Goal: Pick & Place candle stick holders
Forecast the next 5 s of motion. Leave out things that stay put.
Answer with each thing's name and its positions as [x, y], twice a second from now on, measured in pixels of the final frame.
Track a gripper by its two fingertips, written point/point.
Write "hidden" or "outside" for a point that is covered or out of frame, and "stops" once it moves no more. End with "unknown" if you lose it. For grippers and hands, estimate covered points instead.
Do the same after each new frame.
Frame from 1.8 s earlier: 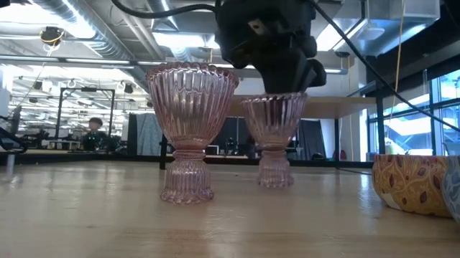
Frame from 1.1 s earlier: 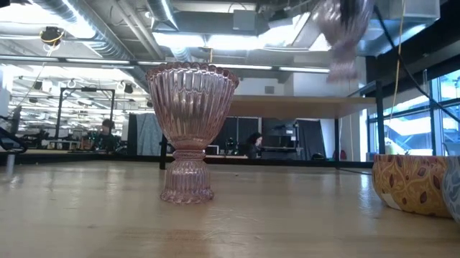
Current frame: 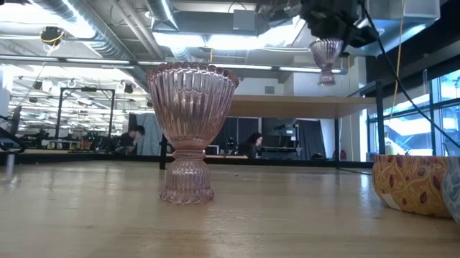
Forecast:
pink ribbed glass candle holder: [326, 62] [350, 68] [352, 74] [347, 73] [345, 74] [343, 75] [341, 75] [339, 75] [339, 75] [339, 75] [343, 76]
robot's right gripper: [329, 60]/[331, 61] [354, 66]/[355, 67] [353, 73]/[354, 74] [349, 71]/[350, 72] [347, 75]/[348, 76] [344, 74]/[349, 77] [342, 75]/[349, 78] [334, 62]/[342, 67] [336, 47]/[343, 53] [303, 38]/[309, 46] [312, 57]/[318, 62]

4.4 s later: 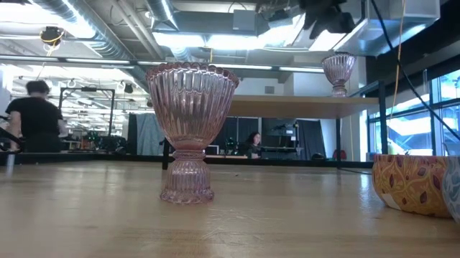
pink ribbed glass candle holder: [339, 75] [342, 76] [346, 76] stops
robot's right gripper: [304, 31]/[309, 40] [309, 56]/[315, 62] [318, 59]/[324, 63] [321, 60]/[327, 64] outside outside outside outside outside [369, 52]/[369, 70] [444, 74]/[424, 96]

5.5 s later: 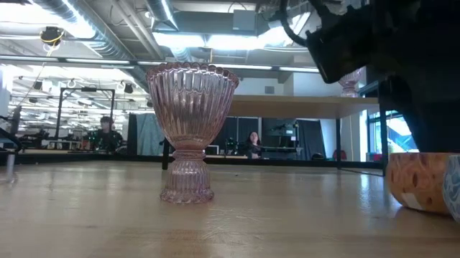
orange patterned candle tin: [428, 183] [412, 181] stops
robot's right gripper: [449, 162]/[435, 172] [370, 101]/[368, 121] [413, 132]/[412, 141] [430, 126]/[418, 140] [432, 133]/[418, 141] [420, 127]/[407, 142] [418, 139]/[409, 137] [415, 160]/[408, 155] [410, 178]/[402, 174] [414, 183]/[407, 177] [419, 210]/[411, 197]

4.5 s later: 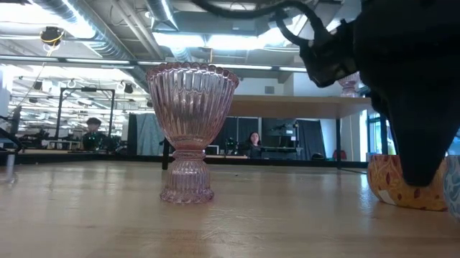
orange patterned candle tin: [410, 182] [409, 183] [355, 178] [165, 163] [76, 156] stops
robot's left gripper: outside outside outside outside outside outside outside [107, 64]/[107, 64] [81, 110]/[81, 110] [61, 123]/[61, 123] [60, 142]/[60, 142]
robot's right gripper: [414, 183]/[407, 177] [419, 210]/[411, 197] [426, 209]/[421, 196] [412, 202]/[411, 197] [409, 201]/[408, 197] [406, 201]/[404, 196] [321, 147]/[322, 145] [248, 58]/[253, 59] outside outside outside

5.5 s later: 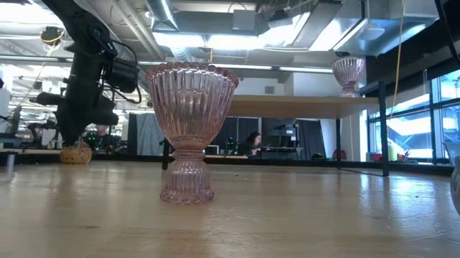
orange patterned candle tin: [75, 156] [71, 156] [70, 156] [70, 156] [70, 156] [70, 156] [70, 156] [70, 156] [70, 156] [68, 154] [72, 138]
robot's left gripper: [69, 145]/[69, 145] [76, 147]/[76, 147] [92, 141]/[92, 141] [91, 141]/[97, 142] [75, 144]/[84, 146] [75, 147]/[84, 150] [74, 148]/[82, 150] [74, 149]/[81, 150] [70, 152]/[76, 153] [73, 152]/[74, 153] [78, 143]/[78, 143]

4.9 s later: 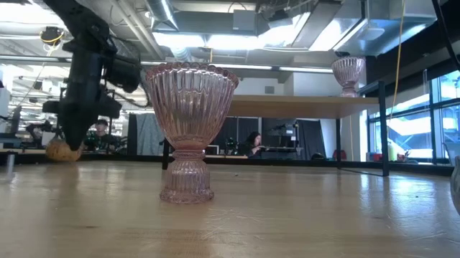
orange patterned candle tin: [64, 150] [106, 91] [156, 54] [205, 68] [228, 77] [234, 80] [234, 80] [230, 81] [225, 84] stops
robot's left gripper: [73, 150]/[73, 150] [111, 91]/[111, 91] [170, 40]/[170, 40] [223, 53]/[224, 53] [230, 76]/[230, 76] [235, 73]/[235, 73] [236, 73]/[236, 73] [231, 74]/[231, 74] [227, 84]/[227, 84] [229, 80]/[229, 80] [225, 80]/[226, 77]
robot's right gripper: outside outside outside outside/[388, 5] [355, 45]/[358, 47] [340, 54]/[343, 56] stops

